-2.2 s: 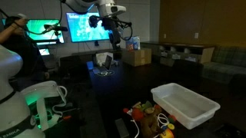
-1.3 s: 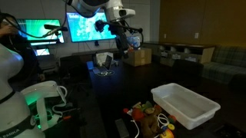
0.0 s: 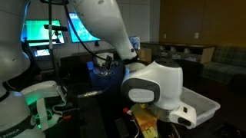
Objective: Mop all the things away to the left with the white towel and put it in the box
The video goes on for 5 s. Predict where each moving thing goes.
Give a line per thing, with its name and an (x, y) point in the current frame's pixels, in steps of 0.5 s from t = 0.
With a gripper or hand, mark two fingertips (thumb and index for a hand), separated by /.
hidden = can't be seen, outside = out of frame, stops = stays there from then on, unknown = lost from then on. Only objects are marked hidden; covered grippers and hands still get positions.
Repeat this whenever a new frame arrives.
gripper: outside/(156, 135) outside outside outside outside outside outside outside outside (115, 124)/(114, 121) (113, 107)/(113, 105)

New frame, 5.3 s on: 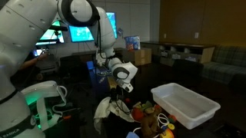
white towel: (110, 111) (116, 106) (121, 101) (135, 105) (159, 120) (150, 134) (143, 134) (139, 127) (131, 115) (124, 105) (123, 100)
brown plush toy: (150, 122) (150, 122) (150, 122) (150, 122) hidden hidden (150, 122) (152, 116) (149, 108) (143, 106) (140, 106)
white cord: (155, 125) (155, 125) (155, 125) (155, 125) (155, 125) (155, 125) (155, 125) (156, 121) (152, 116) (144, 115) (138, 115)
blue sponge: (133, 136) (133, 136) (133, 136) (133, 136) (133, 136) (133, 136) (130, 133) (131, 116) hidden hidden hidden
grey block: hidden hidden (115, 97) (115, 97) (115, 97) (115, 97) (115, 97) (115, 97) (115, 97) (113, 94) (112, 92)
yellow tub: (167, 134) (167, 134) (167, 134) (167, 134) hidden (167, 134) (167, 134) (164, 130) (162, 129) stops
red toy strawberry: (172, 119) (172, 119) (172, 119) (172, 119) hidden hidden (172, 119) (172, 119) (168, 120) stops
red plush ball: (137, 114) (137, 114) (137, 114) (137, 114) (137, 114) hidden hidden hidden (138, 99) (138, 97) (139, 96)
green plush toy: (147, 106) (147, 106) (147, 106) hidden (147, 106) hidden hidden hidden (147, 94) stops
operator's hand: (45, 53)/(48, 54) outside outside outside outside outside (33, 56)/(35, 58) (40, 55)/(43, 57) (46, 54)/(49, 55) (44, 48)/(47, 50) (41, 44)/(44, 46)
gripper: (110, 103)/(110, 101) (114, 93)/(113, 90) (122, 89)/(121, 86) (135, 91)/(133, 87) (160, 107)/(158, 101) outside/(154, 136) outside/(140, 136) (140, 121)/(138, 118) (131, 106)/(129, 103) (122, 95)/(120, 94) (121, 89)/(119, 87)

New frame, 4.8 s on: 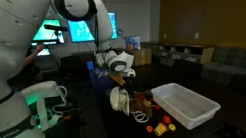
white towel: (120, 100) (129, 99) (138, 99) (162, 99) (173, 116) (175, 127) (172, 127) (166, 122) (158, 114) (146, 103) (137, 96)
brown plush toy: (140, 106) (139, 106) (139, 106) (139, 106) (139, 106) (139, 106) (139, 106) (137, 104) (132, 102) (122, 99) (115, 98)
white cord: (138, 115) (138, 115) (137, 115) (137, 115) (137, 115) (137, 115) (137, 115) (135, 114) (131, 111) (123, 106) (118, 103)
blue sponge: hidden hidden (117, 98) (117, 98) (117, 98) (117, 98) (117, 98) (117, 98) (115, 97) (108, 96) (104, 96)
grey block: (112, 92) (112, 92) (112, 92) (112, 92) (112, 92) (112, 92) (112, 92) (112, 92) (111, 92) (109, 89) (108, 89)
red toy strawberry: (166, 120) (166, 120) (166, 120) (166, 120) hidden (166, 118) hidden hidden hidden hidden (149, 97)
operator's hand: (41, 44)/(44, 46) outside outside (18, 32)/(22, 35) (30, 49)/(33, 51) (38, 56)/(41, 58) (41, 58)/(44, 60) (44, 57)/(48, 59) (49, 55)/(52, 57) (55, 54)/(58, 56) (58, 51)/(61, 53)
gripper: (120, 91)/(118, 89) (125, 88)/(123, 86) (138, 84)/(135, 81) (163, 79)/(160, 75) (178, 99)/(174, 96) (179, 126)/(176, 123) (173, 121)/(170, 118) (161, 115)/(158, 112) (150, 106)/(148, 104) (139, 97)/(138, 95) (132, 89)/(130, 88)

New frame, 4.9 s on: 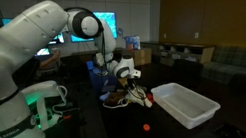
white towel: (138, 97) (133, 90) (130, 84) (138, 86) (152, 91) hidden hidden (155, 129) (145, 115) (130, 96) (126, 89)
orange disc: (146, 127) (146, 127) (146, 127) (146, 127) (146, 127) (146, 127) (146, 127) (146, 127) hidden hidden (129, 99)
operator's hand: (58, 51)/(61, 53) outside outside outside outside outside outside (42, 56)/(45, 58) (47, 50)/(50, 52) (48, 44)/(51, 46) (42, 39)/(45, 42)
gripper: (133, 90)/(131, 89) (127, 82)/(126, 80) (126, 72)/(124, 70) (135, 72)/(134, 70) (159, 79)/(157, 76) (182, 112)/(179, 107) outside (153, 123)/(152, 120) (140, 107)/(139, 105) (126, 86)/(124, 85) (124, 76)/(122, 75)

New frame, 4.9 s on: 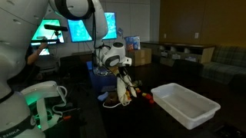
white towel: (125, 89) (135, 88) (146, 98) (151, 114) (150, 114) (147, 109) (144, 102) (141, 96) (139, 87) (158, 72) (171, 79)
red toy strawberry: (148, 97) (148, 97) (148, 97) hidden (148, 97) (148, 96) (147, 94) (145, 90) stops
operator's hand: (44, 41)/(47, 43) (32, 36)/(36, 38) (34, 44)/(38, 47) (48, 56)/(51, 59) (52, 59)/(56, 61) (56, 58)/(60, 60) (60, 57)/(63, 59) (58, 51)/(62, 53) (54, 43)/(57, 44) (52, 31)/(55, 33) outside
gripper: (123, 77)/(121, 75) (135, 74)/(133, 72) (149, 83)/(147, 80) (152, 105)/(150, 102) (152, 106)/(149, 105) (142, 104)/(141, 102) (142, 96)/(141, 95) (140, 89)/(138, 88) (139, 77)/(138, 76) (157, 59)/(155, 58) (184, 52)/(183, 50)

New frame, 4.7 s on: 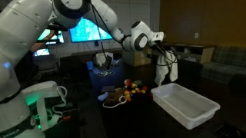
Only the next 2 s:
white towel: (166, 67) (173, 85) (180, 102) stops
gripper: (167, 56)/(165, 54) (186, 51)/(184, 50) (183, 62)/(179, 59) (181, 65)/(174, 61) (172, 68)/(163, 63)

